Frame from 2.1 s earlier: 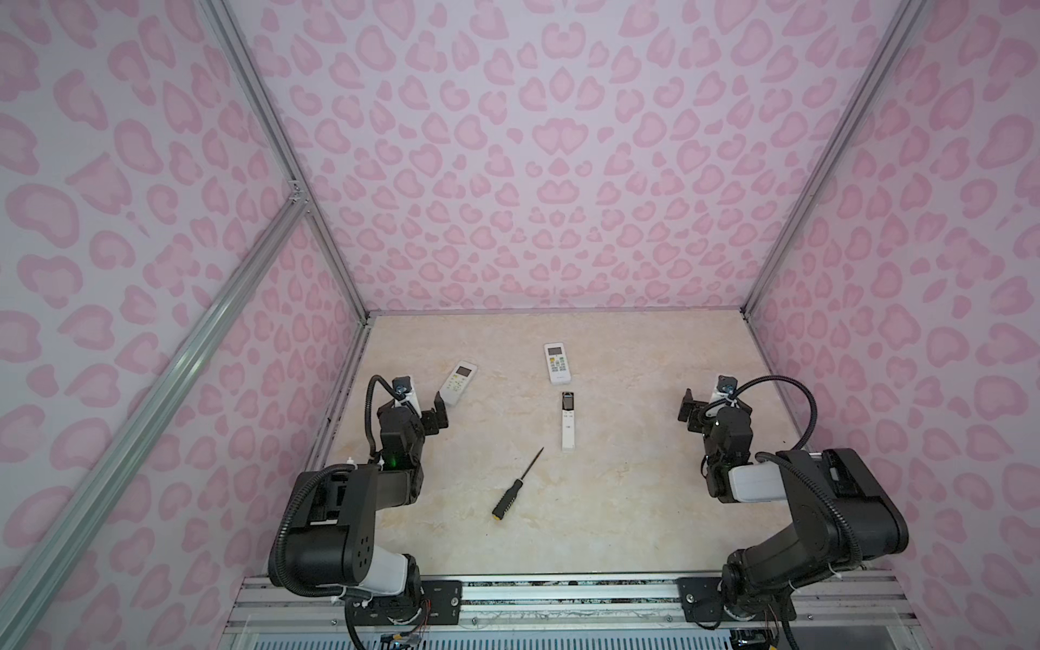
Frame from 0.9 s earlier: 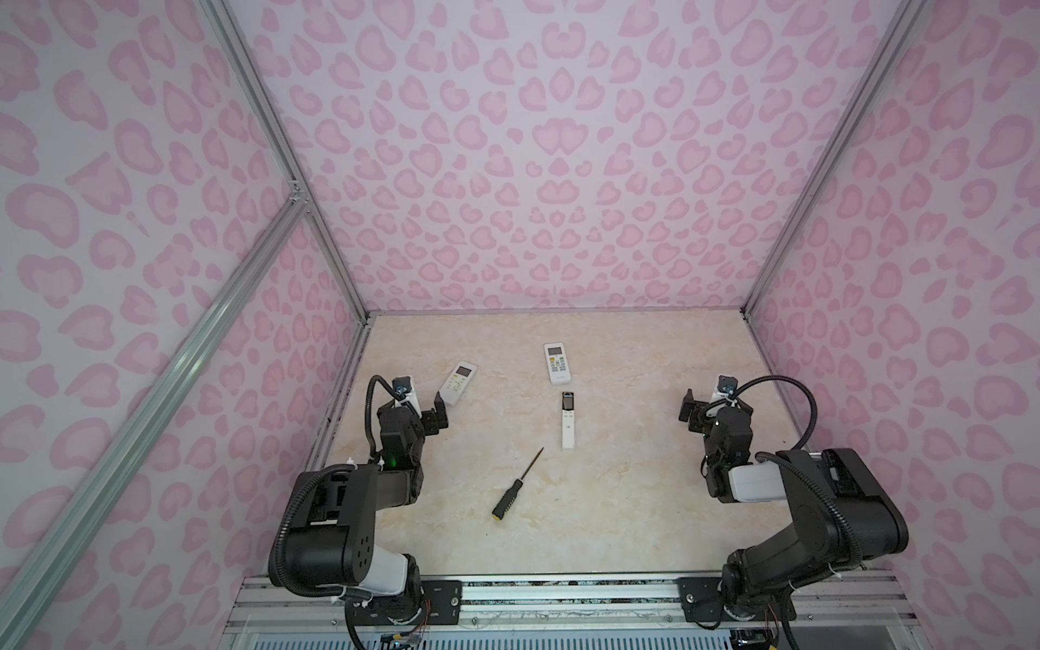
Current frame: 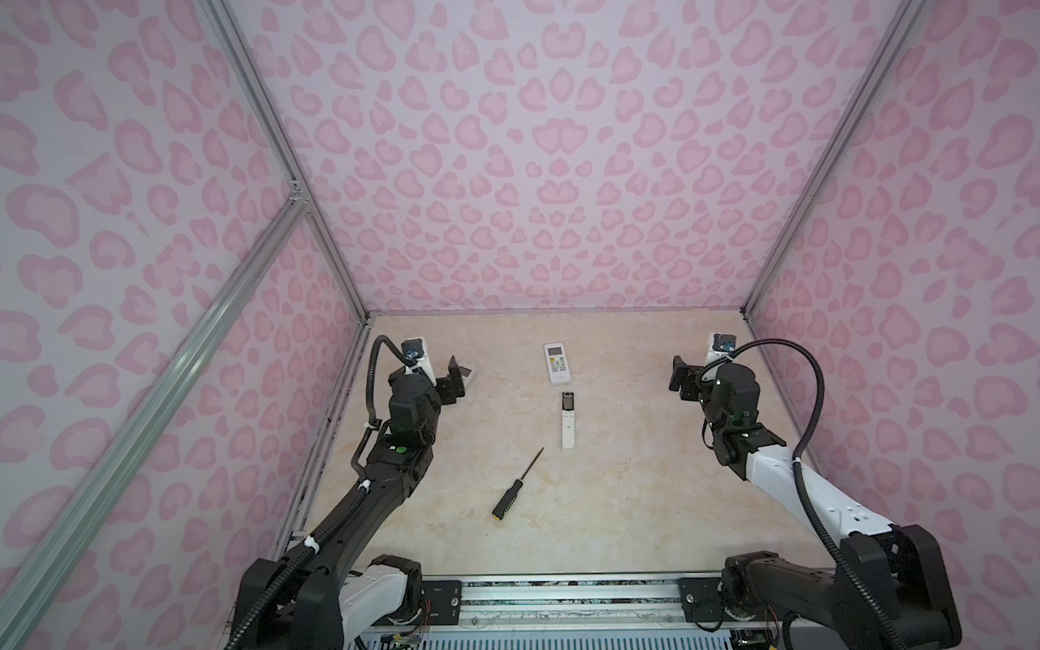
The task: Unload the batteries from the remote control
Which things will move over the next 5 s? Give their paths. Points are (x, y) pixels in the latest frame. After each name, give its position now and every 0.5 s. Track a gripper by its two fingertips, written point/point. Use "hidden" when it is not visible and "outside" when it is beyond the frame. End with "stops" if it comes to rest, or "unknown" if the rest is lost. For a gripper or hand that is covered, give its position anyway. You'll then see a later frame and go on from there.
slim white remote control: (567, 419) (567, 419) (567, 419) hidden hidden (579, 408) (591, 426) (596, 427) (597, 417) (600, 411) (600, 409)
robot's left gripper: (414, 363)/(453, 358) (522, 392)/(554, 395) (549, 420)/(581, 424) (558, 421)/(582, 425) (559, 425)/(572, 427) (573, 414)/(584, 416) (588, 433)/(597, 436) (592, 432)/(599, 435) (592, 424)/(599, 425) (600, 416)/(606, 416) (599, 416)/(605, 414)
robot's right gripper: (675, 360)/(717, 363) (621, 412)/(653, 410) (613, 432)/(638, 432) (619, 429)/(644, 430) (635, 419)/(660, 424) (635, 401)/(655, 407) (623, 393)/(635, 398) (614, 387)/(616, 389) (606, 377)/(607, 378) (603, 369)/(603, 370) (603, 369)/(603, 369)

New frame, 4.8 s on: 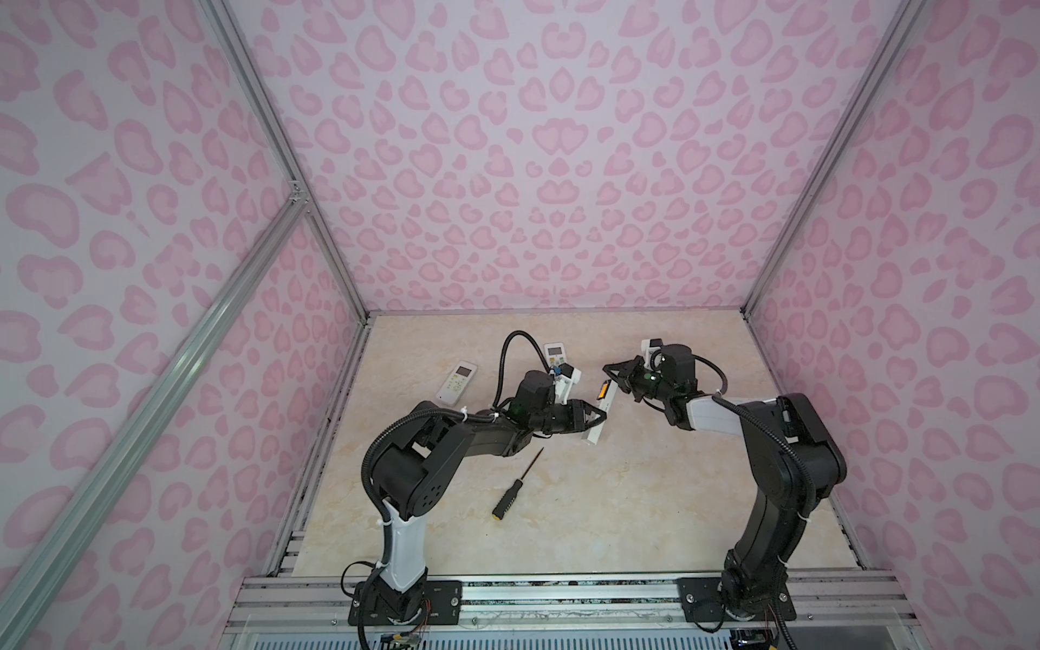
slim white remote control: (601, 409) (596, 403) (580, 377) (579, 362) (579, 367) (587, 365) (589, 411) (580, 452) hidden hidden hidden
small black battery: hidden hidden hidden hidden hidden hidden (591, 428) (588, 466) hidden hidden hidden
small black battery: hidden hidden hidden hidden hidden hidden (595, 428) (591, 465) hidden hidden hidden
robot's left gripper: (600, 417)/(606, 416) (597, 410)/(603, 408) (579, 384)/(584, 383) (578, 368)/(582, 370) (579, 373)/(581, 376) (557, 377)/(569, 383) (500, 425)/(521, 430) (481, 457)/(504, 458) (464, 460)/(490, 459) (443, 470)/(474, 461) (434, 484)/(461, 465)
robot's right gripper: (603, 368)/(603, 369) (607, 361)/(608, 366) (631, 340)/(637, 348) (597, 349)/(597, 345) (576, 352)/(575, 351) (592, 341)/(595, 341) (580, 409)/(589, 408) (571, 446)/(580, 442) (563, 445)/(582, 435) (539, 494)/(541, 466) (514, 514)/(508, 490)

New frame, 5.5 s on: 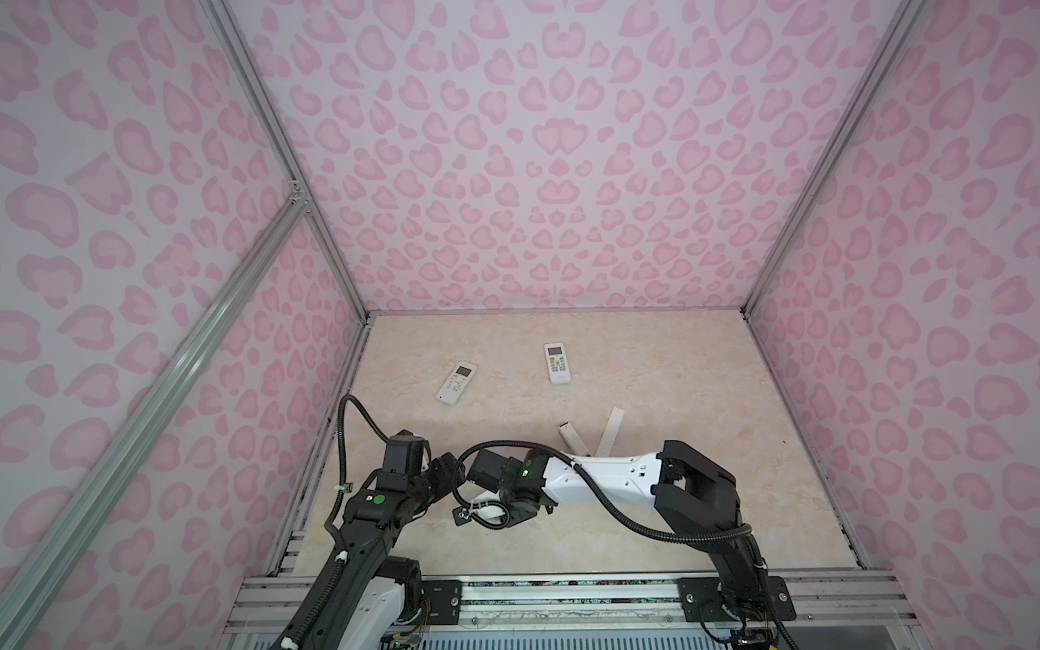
black screwdriver: hidden hidden (535, 444) (572, 404) (585, 400) (588, 397) (594, 404) (609, 409) (607, 417) (603, 425) (600, 427)
robot's left gripper: (436, 485)/(463, 467) (436, 488)/(463, 469) (458, 457)/(482, 447) (524, 435)/(553, 444) (570, 432)/(587, 442) (576, 435)/(577, 436) (582, 449)/(582, 450) (565, 434)/(580, 448) (551, 450)/(565, 451) (565, 463)/(576, 459) (571, 462)/(579, 458)
robot's right gripper: (507, 513)/(500, 492) (506, 497)/(504, 489) (518, 430)/(521, 425) (572, 372)/(578, 373) (589, 378)/(595, 380) (586, 374)/(608, 377) (579, 392)/(586, 388) (596, 387)/(603, 385) (606, 402)/(616, 400) (596, 404)/(606, 402) (591, 407)/(600, 405)

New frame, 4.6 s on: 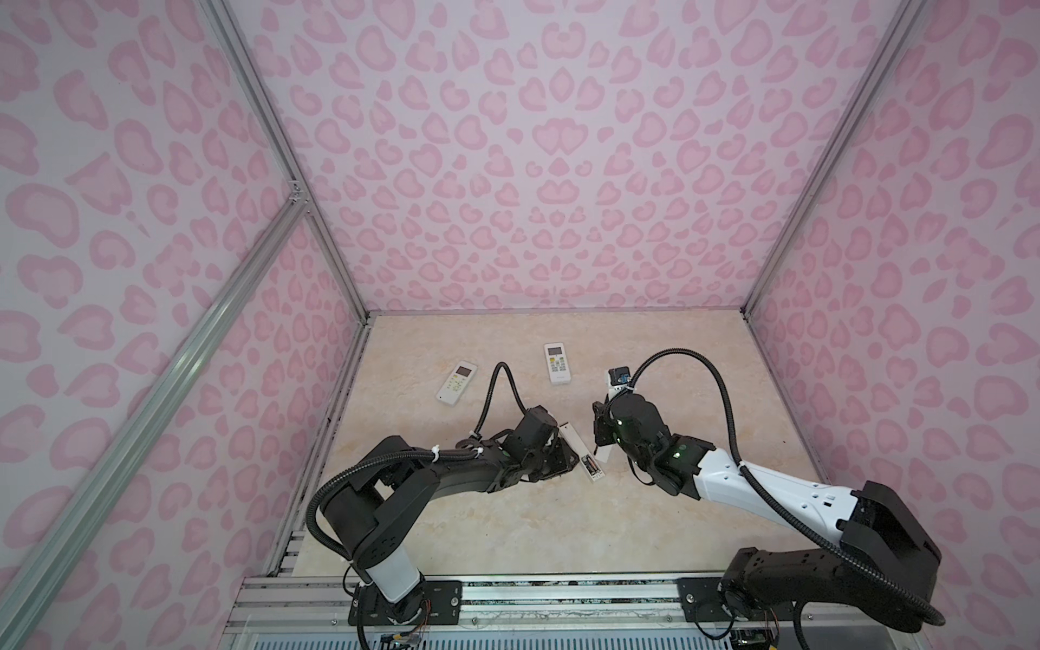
small black battery: (588, 466) (588, 466) (588, 466) (587, 468) (587, 468) (587, 468) (565, 489) stops
robot's left gripper: (568, 462)/(578, 458) (571, 462)/(579, 458) (572, 461)/(581, 456) (571, 460)/(579, 455) (571, 459)/(578, 455) (572, 458)/(578, 454) (571, 455)/(578, 451) (562, 441)/(572, 437) (566, 450)/(577, 446) stops

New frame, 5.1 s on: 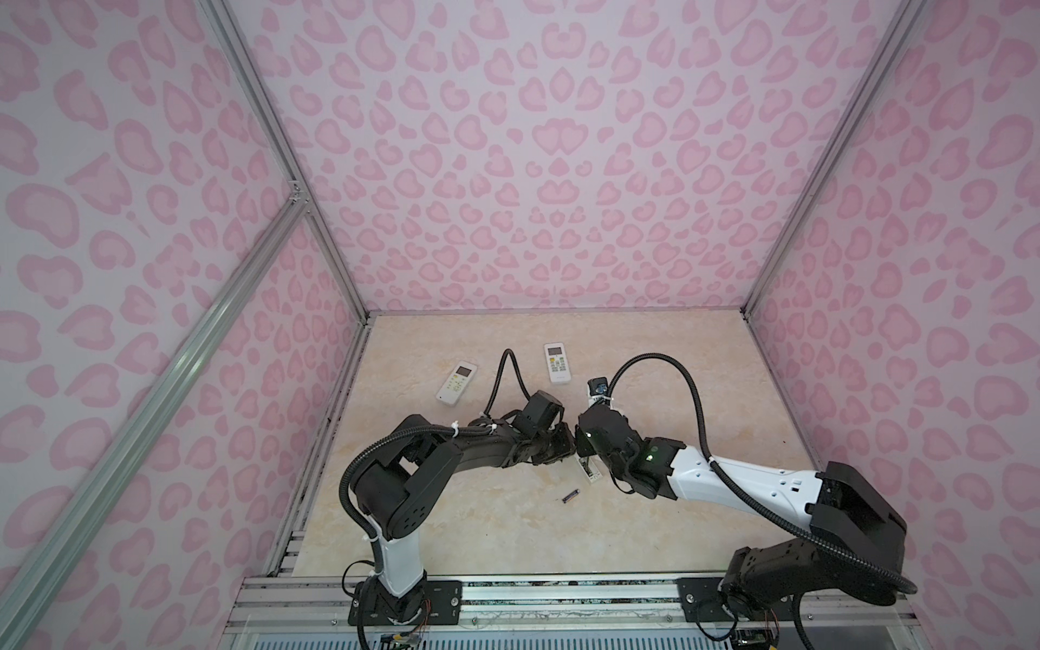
robot's left gripper: (568, 450)/(578, 446) (571, 449)/(581, 445) (572, 448)/(581, 444) (567, 444)/(582, 440) (563, 465)/(572, 463) (571, 473)/(579, 470) (571, 474)/(577, 473) (571, 475)/(576, 473) (570, 475)/(575, 474) (567, 476)/(572, 475) (561, 481)/(566, 479)

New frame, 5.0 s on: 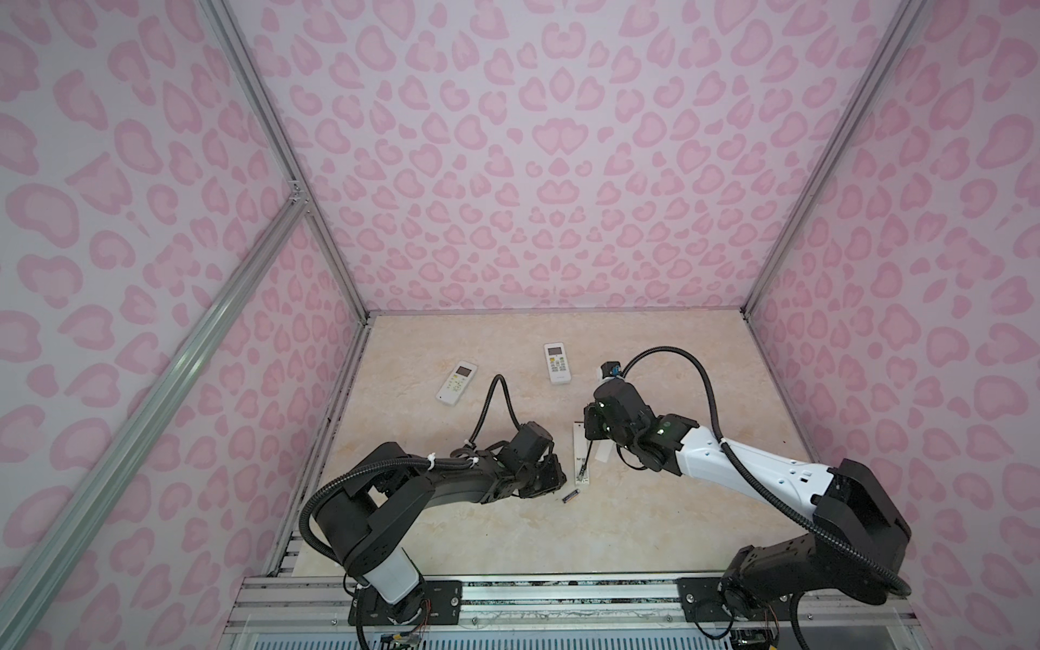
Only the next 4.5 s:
black screwdriver: (593, 432) (593, 432) (590, 430) (588, 429) (588, 428) (590, 426) (597, 421) (594, 420) (590, 419) (612, 416)
small black battery: (582, 473) (582, 470) (580, 467) (577, 465) (576, 464) (576, 463) (577, 461) (576, 462) (560, 465) (549, 466)
robot's left gripper: (561, 481)/(566, 479) (565, 478)/(571, 476) (569, 476)/(574, 474) (569, 477)/(573, 475) (566, 477)/(570, 476) (549, 472)/(554, 470) (552, 455)/(557, 453) stops

